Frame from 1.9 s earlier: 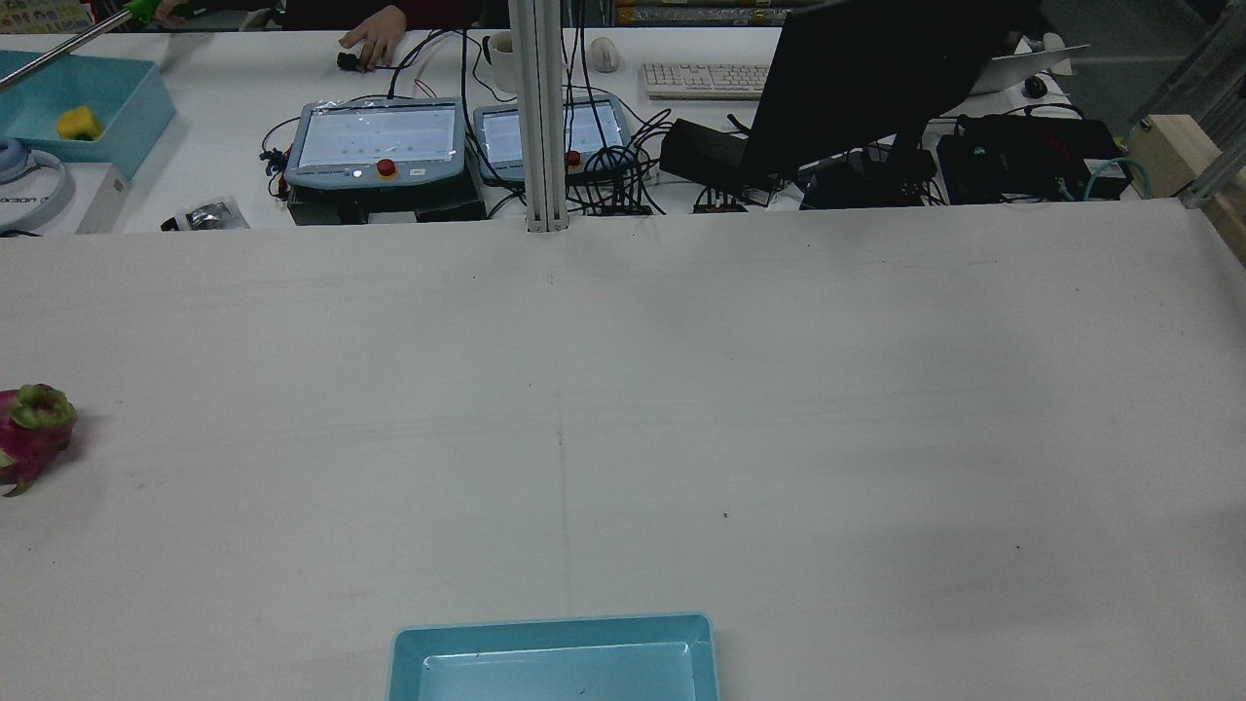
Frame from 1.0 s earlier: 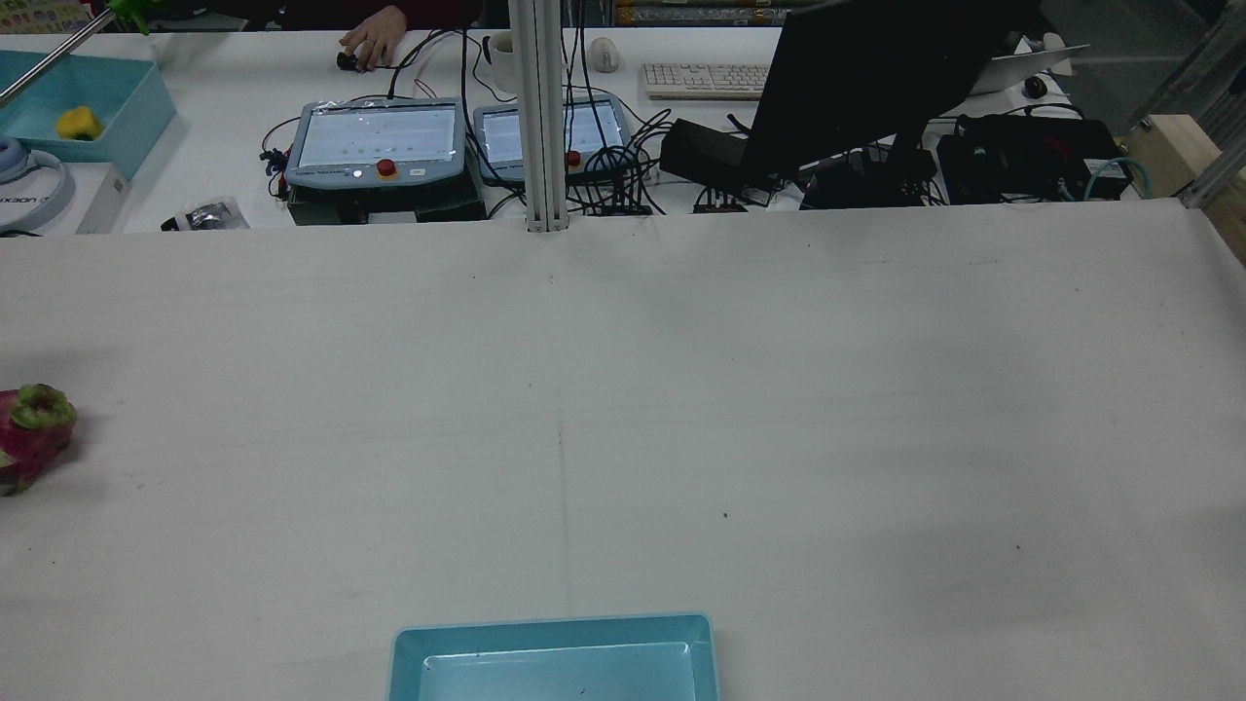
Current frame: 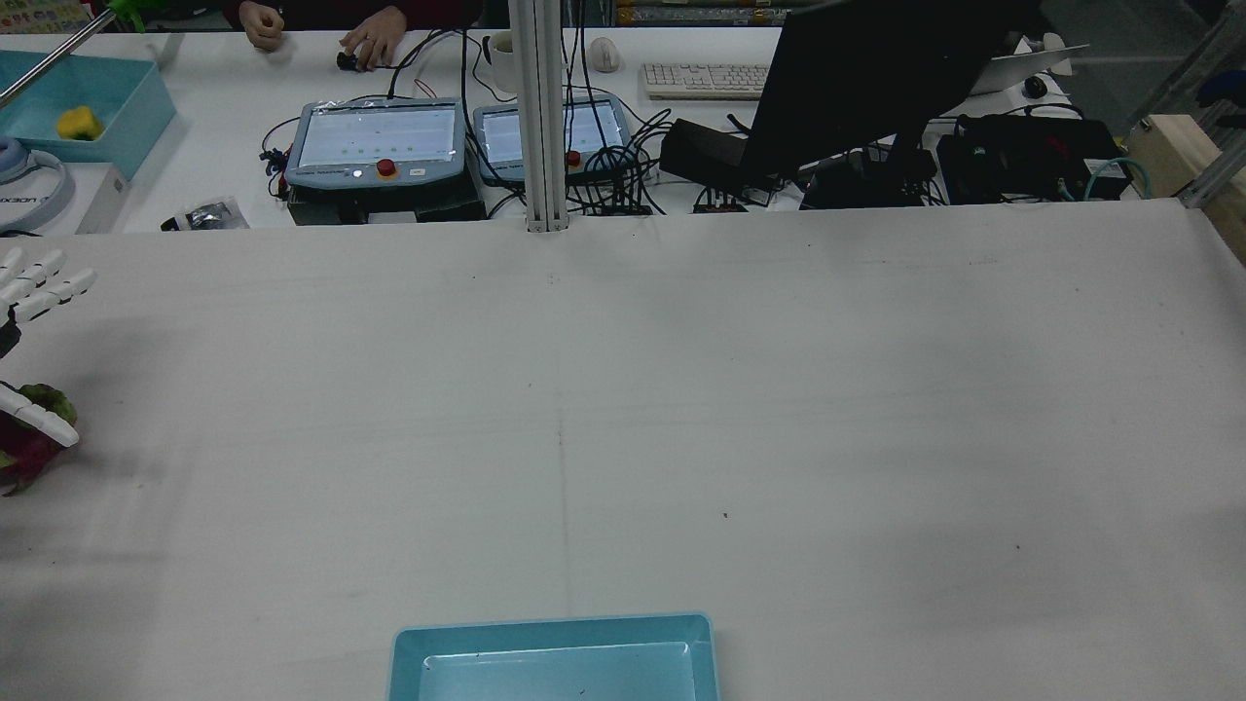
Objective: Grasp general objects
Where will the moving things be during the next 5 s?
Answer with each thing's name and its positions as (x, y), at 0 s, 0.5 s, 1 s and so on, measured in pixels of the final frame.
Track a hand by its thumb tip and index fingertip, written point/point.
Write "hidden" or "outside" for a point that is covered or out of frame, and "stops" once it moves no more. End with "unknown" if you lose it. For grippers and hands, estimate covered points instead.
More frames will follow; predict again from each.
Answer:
pink dragon fruit: (25, 432) (25, 432) (25, 432) (25, 432) (25, 432) (29, 434) (26, 433) (25, 432) (30, 436) (53, 399) (112, 402)
five-fingered robot hand: (74, 440)/(91, 276) (36, 453)/(54, 298) (13, 466)/(28, 318) (20, 467)/(31, 330) (25, 466)/(33, 331) (41, 480)/(53, 346) (41, 476)/(50, 342) (39, 465)/(21, 382) (56, 445)/(32, 398) (80, 392)/(72, 361) (124, 394)/(139, 361)

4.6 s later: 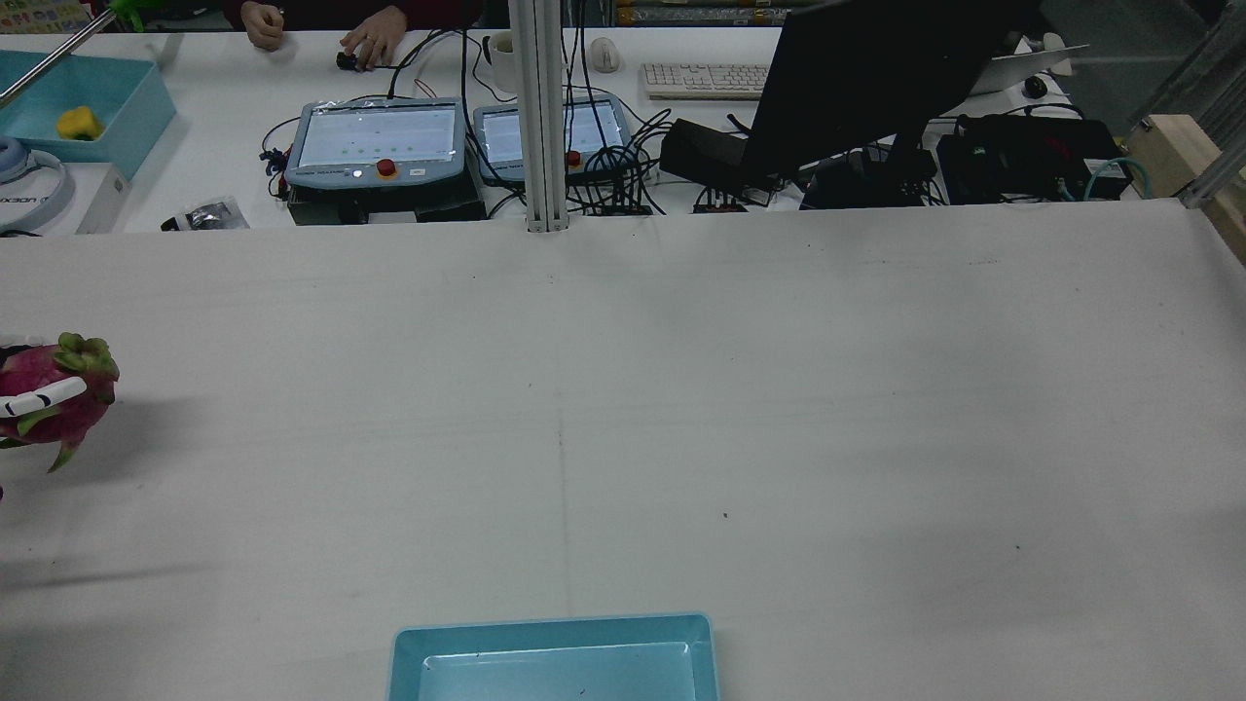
pink dragon fruit: (56, 393) (121, 403) (185, 413) (192, 486) (226, 591) (260, 658) (291, 695) hidden hidden hidden hidden
five-fingered robot hand: (84, 384)/(78, 354) (131, 395)/(148, 362) (176, 408)/(218, 371) (144, 480)/(248, 445) (172, 587)/(297, 548) (209, 656)/(334, 622) (244, 695)/(365, 687) (273, 699)/(393, 691) (301, 699)/(421, 685) (322, 699)/(443, 677) (326, 699)/(446, 667)

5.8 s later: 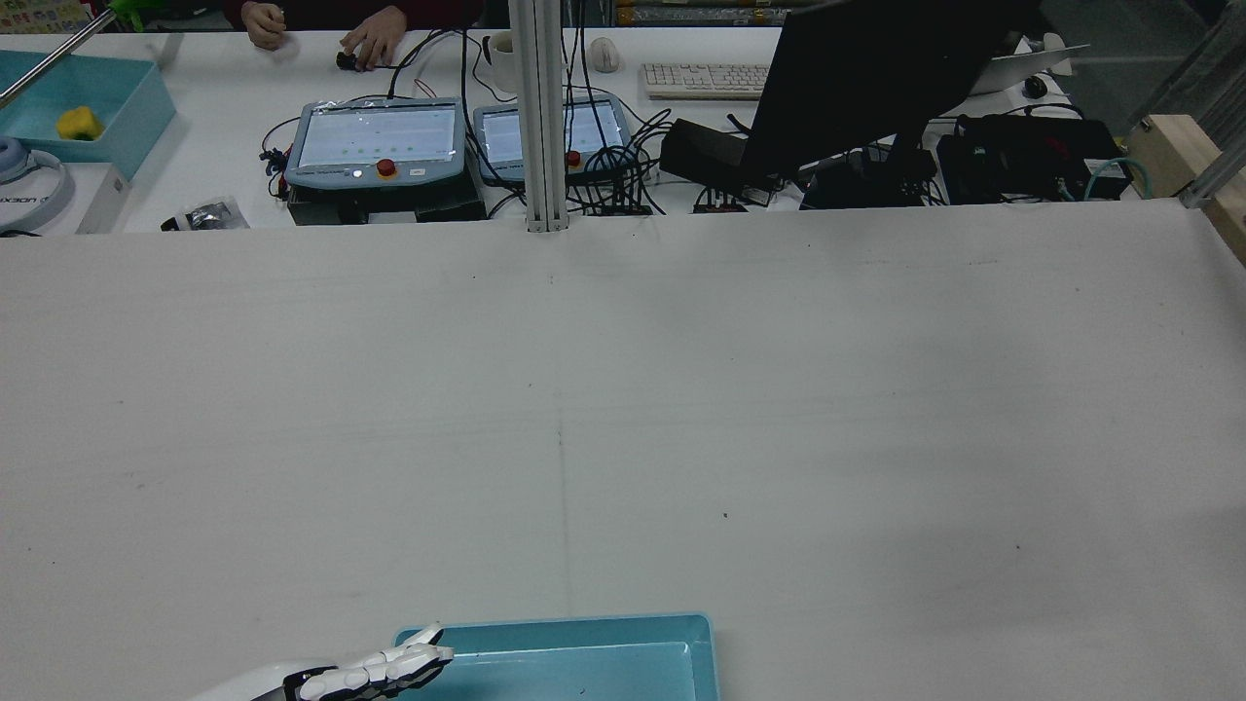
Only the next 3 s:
light blue plastic tray: (553, 682) (553, 682) (553, 682) (553, 682) (575, 680) stops
five-fingered robot hand: (331, 699)/(452, 652) (331, 699)/(448, 628) (355, 699)/(467, 674) (397, 699)/(511, 690) (473, 699)/(595, 688) (469, 695)/(611, 682) (448, 688)/(610, 676)

